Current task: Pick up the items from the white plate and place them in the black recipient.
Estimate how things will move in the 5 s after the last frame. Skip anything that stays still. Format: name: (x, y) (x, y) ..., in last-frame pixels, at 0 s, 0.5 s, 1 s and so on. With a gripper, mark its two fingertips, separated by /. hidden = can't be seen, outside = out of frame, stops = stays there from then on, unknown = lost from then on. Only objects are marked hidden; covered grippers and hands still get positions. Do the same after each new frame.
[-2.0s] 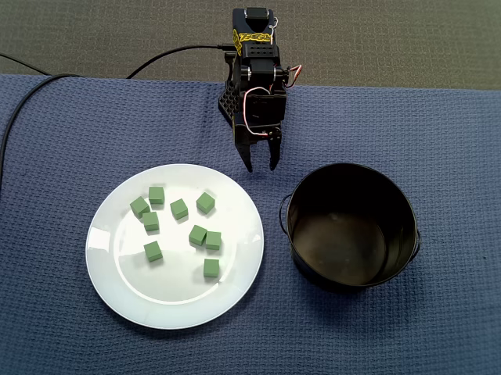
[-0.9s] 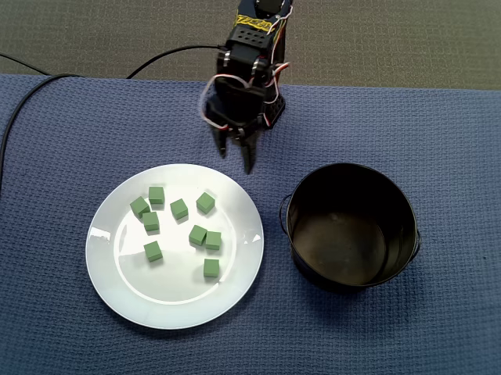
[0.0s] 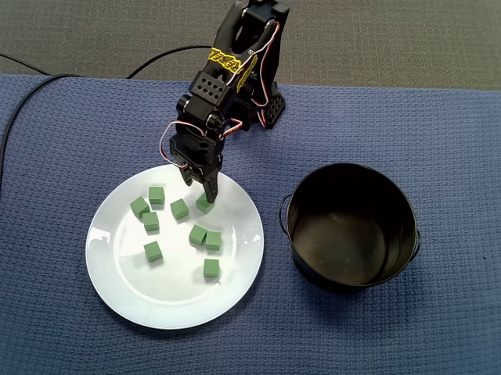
green cube: (205, 202) (204, 201) (202, 199) (204, 184) (307, 197) (307, 220) stops
gripper: (188, 186)/(198, 197) (192, 192)/(200, 202) (197, 195)/(200, 199) (202, 180)/(203, 182) (300, 191)/(302, 193) (291, 200)/(315, 225) (217, 201)/(210, 229) (212, 215)/(205, 245) (216, 217)/(211, 243) (219, 223)/(216, 239) (217, 225)/(216, 228)

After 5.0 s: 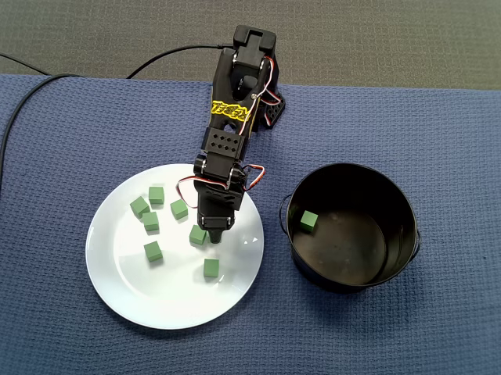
green cube: hidden (221, 203) (345, 202) (333, 241) stops
green cube: (197, 235) (196, 234) (196, 234) (196, 234) (196, 234) (196, 234) (196, 234) (196, 233) (196, 222) (228, 194) (333, 211)
gripper: (217, 225)/(216, 228) (225, 195)/(225, 197) (336, 195)/(339, 196) (306, 188)/(341, 216) (175, 193)/(181, 229) (182, 214)/(186, 242) (189, 218)/(190, 237) (196, 222)/(196, 237) (193, 223)/(193, 225) (233, 180)/(234, 182) (326, 214)/(329, 215)

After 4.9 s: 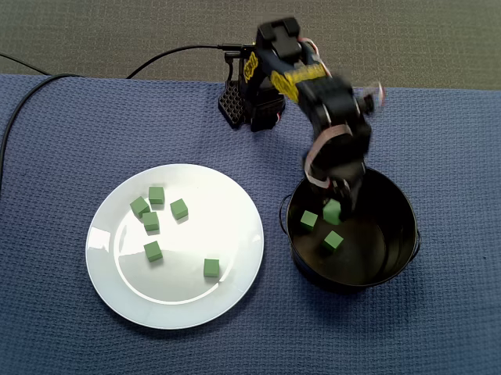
green cube: (211, 268) (211, 268) (211, 268) (211, 268) hidden (193, 248) (305, 211) (368, 212) (362, 234) stops
gripper: (325, 208)/(327, 210) (305, 212)/(331, 238) (205, 240)/(198, 275) (209, 250)/(202, 285) (214, 253)/(211, 274) (209, 252)/(208, 254) (309, 199)/(311, 199) (355, 210)/(358, 211) (313, 186)/(360, 222) (158, 157)/(148, 201) (165, 162)/(150, 198)

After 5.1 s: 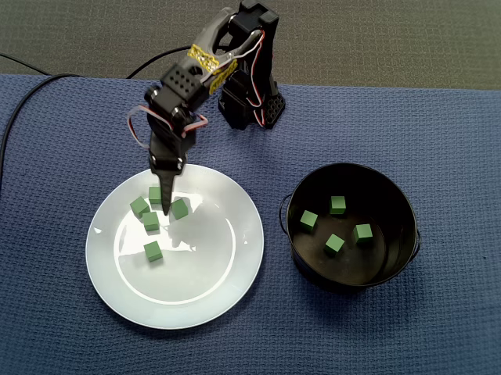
green cube: (179, 209) (179, 209) (179, 209) (177, 200) (165, 181) (238, 194) (344, 221) (352, 217) stops
gripper: (171, 171)/(160, 207) (176, 188)/(172, 221) (174, 195)/(172, 216) (177, 194)/(176, 200) (163, 185)/(163, 187) (280, 172)/(281, 173) (334, 218)/(337, 220) (322, 203)/(359, 234) (174, 187)/(145, 217) (171, 225)/(125, 237) (179, 245)/(135, 257)

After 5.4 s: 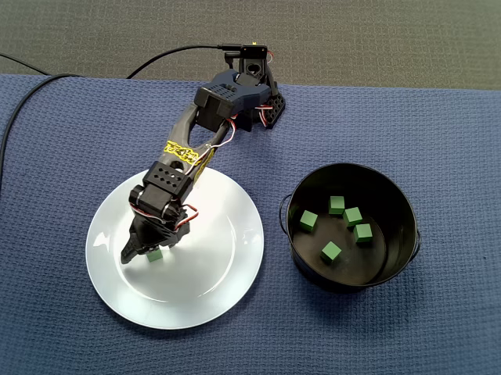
green cube: (153, 251) (152, 252) (152, 252) (151, 253) (132, 238) (168, 236) (243, 243) (318, 250) (348, 253) stops
gripper: (175, 245)/(142, 254) (159, 243)/(158, 243) (159, 243)/(127, 250) (168, 248)/(153, 253) (165, 245)/(162, 246) (188, 205)/(188, 206) (339, 218)/(342, 220) (321, 209)/(354, 225) (182, 155)/(218, 170) (135, 169)/(170, 181) (135, 186)/(172, 200)

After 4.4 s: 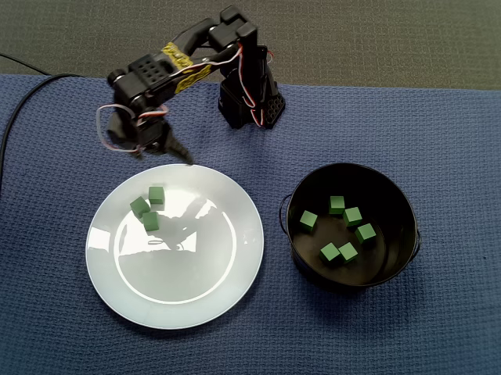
green cube: (157, 195) (157, 195) (157, 195) (157, 195) (168, 188) (186, 175) (205, 162) (258, 188) (310, 213) (342, 228) (342, 228)
gripper: (142, 161)/(178, 172) (135, 183)/(171, 196) (144, 192)/(177, 205) (146, 198)/(179, 211) (147, 199)/(154, 202) (144, 185)/(146, 187) (205, 167)/(206, 168) (343, 224)/(344, 226) (339, 216)/(363, 251) (203, 165)/(214, 195) (127, 165)/(91, 193)

